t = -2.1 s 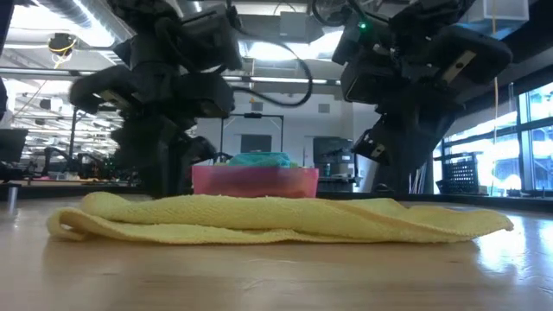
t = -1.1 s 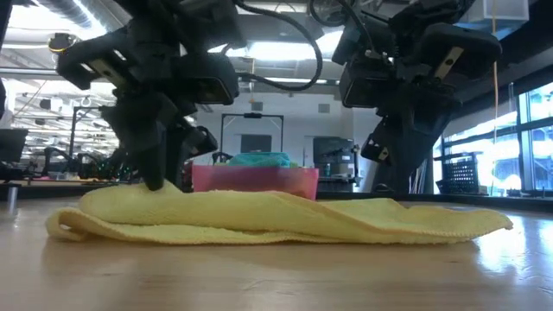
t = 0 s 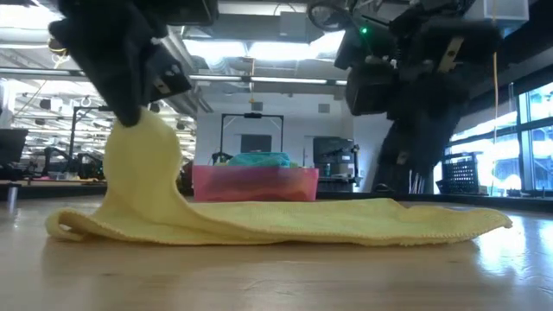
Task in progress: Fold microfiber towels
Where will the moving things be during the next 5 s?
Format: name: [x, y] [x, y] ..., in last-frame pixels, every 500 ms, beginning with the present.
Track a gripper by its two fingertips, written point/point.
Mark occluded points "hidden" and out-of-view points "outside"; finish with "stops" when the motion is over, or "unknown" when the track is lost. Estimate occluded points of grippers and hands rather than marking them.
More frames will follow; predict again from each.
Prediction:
yellow microfiber towel: [242, 210] [244, 189] [246, 177] [250, 178] [254, 178] [255, 180] [249, 181] [244, 183] [243, 189] [245, 190] [233, 202]
robot's left gripper: [135, 126]/[135, 126] [159, 120]/[159, 120] [200, 75]/[200, 75] [217, 77]/[217, 77] [208, 83]/[208, 83] [208, 86]/[208, 86] [189, 93]/[189, 93] [186, 107]/[186, 107] [176, 139]/[176, 139] [109, 172]/[109, 172] [95, 179]/[95, 179]
robot's right gripper: [429, 166]/[421, 179] [524, 159]/[479, 179] [296, 62]/[292, 96] [331, 136]/[326, 159] [357, 115]/[350, 144] [369, 186]/[366, 204] [378, 167]/[378, 167] [338, 163]/[337, 162] [325, 160]/[325, 160] [346, 158]/[345, 159] [365, 187]/[359, 190]

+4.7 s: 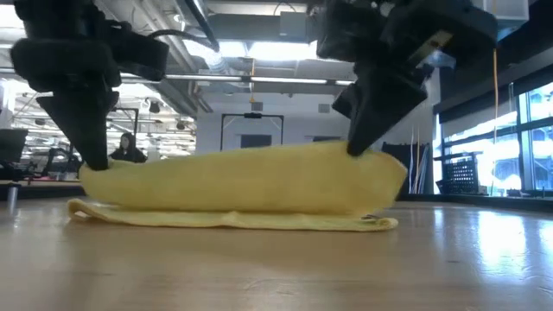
yellow microfiber towel: [246, 189] [225, 210] [224, 210] [223, 211] [223, 211] [238, 214] [264, 219] [281, 226] stops
robot's left gripper: [101, 171]/[101, 171] [87, 180]/[86, 180] [72, 139]/[70, 140] [161, 119]/[165, 113] [163, 150]/[166, 143] [194, 157]/[196, 151] [208, 151]/[210, 144] [221, 135]/[228, 126] [236, 73]/[247, 57] [248, 66]/[259, 52] [246, 65]/[257, 52]
robot's right gripper: [352, 156]/[351, 156] [367, 178]/[356, 186] [336, 160]/[329, 164] [355, 177]/[352, 196] [341, 186]/[337, 201] [336, 190]/[336, 207] [389, 188]/[392, 212] [478, 111]/[467, 139] [418, 152]/[386, 158] [469, 208]/[422, 203] [468, 219]/[420, 208]

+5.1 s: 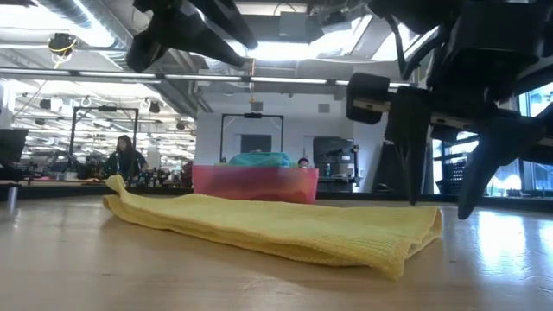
yellow microfiber towel: [281, 226] [298, 229] [279, 196] [245, 177] [232, 186] [224, 187] [218, 184] [211, 182] [205, 181] [200, 180] [200, 180]
robot's left gripper: [245, 64]/[255, 50] [220, 44]/[230, 25] [197, 29]/[206, 7] [199, 35]/[210, 13] [214, 46]/[225, 26] [178, 90]/[189, 77] [170, 95]/[180, 83] [174, 84]/[184, 80] [201, 115]/[215, 106] [204, 129]/[216, 117] [195, 135]/[206, 126]
robot's right gripper: [465, 219]/[417, 206] [454, 245]/[434, 240] [416, 101]/[413, 101] [300, 97]/[299, 97] [266, 141]/[265, 141] [245, 155]/[244, 154] [230, 166]/[229, 165] [215, 133]/[214, 133] [220, 132]/[220, 132] stops

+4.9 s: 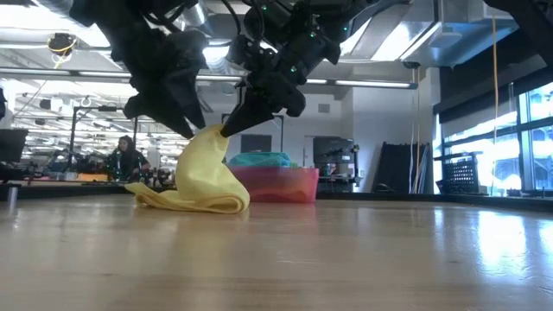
yellow microfiber towel: [200, 180] [202, 180] [202, 181] [191, 180] [179, 179] [168, 177] [159, 176] [150, 186] [147, 189] stops
robot's left gripper: [191, 138]/[201, 129] [202, 132]/[214, 122] [208, 145]/[220, 137] [211, 146]/[212, 146] [199, 135]/[199, 135] [171, 141]/[171, 141] [165, 141]/[165, 141] [147, 148]/[151, 147] [131, 151]/[137, 150] [151, 116]/[158, 112] [169, 42]/[173, 32]
robot's right gripper: [223, 135]/[223, 135] [224, 135]/[224, 135] [224, 135]/[223, 135] [224, 135]/[224, 135] [225, 136]/[225, 135] [243, 150]/[243, 150] [249, 152]/[248, 153] [248, 152]/[247, 153] [246, 149]/[245, 151] [218, 129]/[223, 137] [182, 131]/[192, 147]

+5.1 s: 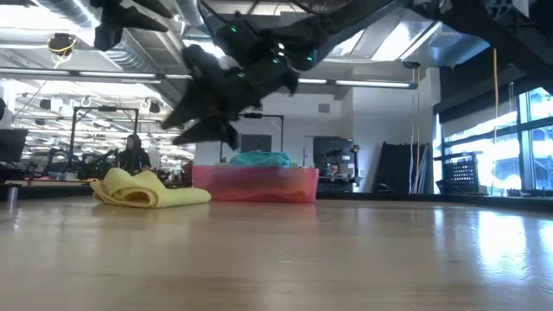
yellow microfiber towel: [145, 191] [145, 191] [166, 192] [190, 194] [222, 196] stops
robot's left gripper: [171, 32]/[174, 21] [173, 20]/[176, 8] [178, 13]/[180, 1] [177, 14]/[180, 2] [177, 14]/[180, 2] [176, 18]/[179, 7] [176, 18]/[179, 7] [176, 18]/[179, 7] [175, 15]/[178, 3] [175, 15]/[178, 3] [174, 21]/[176, 9]
robot's right gripper: [167, 129]/[177, 144] [157, 171]/[170, 180] [189, 200]/[201, 209] [237, 213]/[248, 222] [278, 209]/[282, 220] [273, 172]/[274, 183] [272, 172]/[276, 183] [249, 173]/[257, 183] [230, 174]/[237, 185] [230, 178]/[242, 193] [239, 194]/[248, 205]

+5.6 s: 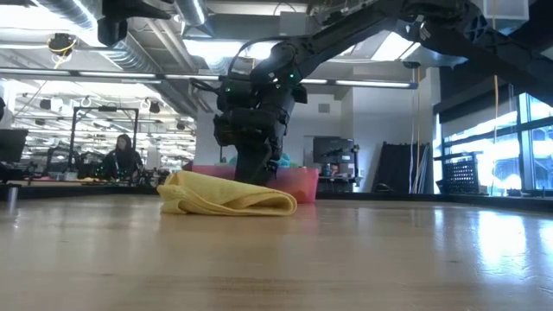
yellow microfiber towel: [223, 196] [220, 196] [217, 197] [216, 197] [218, 196] [215, 197] [205, 190] [202, 176] [222, 166] [239, 149] [246, 155]
robot's left gripper: [172, 17]/[174, 5] [168, 10]/outside [171, 8]/outside [168, 5]/outside [167, 6]/outside [167, 6]/outside [164, 10]/outside outside stops
robot's right gripper: [241, 200]/[247, 211] [241, 199]/[248, 212] [241, 199]/[246, 213] [235, 196]/[240, 206] [238, 213]/[242, 221] [237, 219]/[241, 224] [236, 203]/[236, 203] [216, 150]/[216, 150] [234, 137]/[234, 137] [255, 133]/[255, 133] [265, 152]/[266, 152]

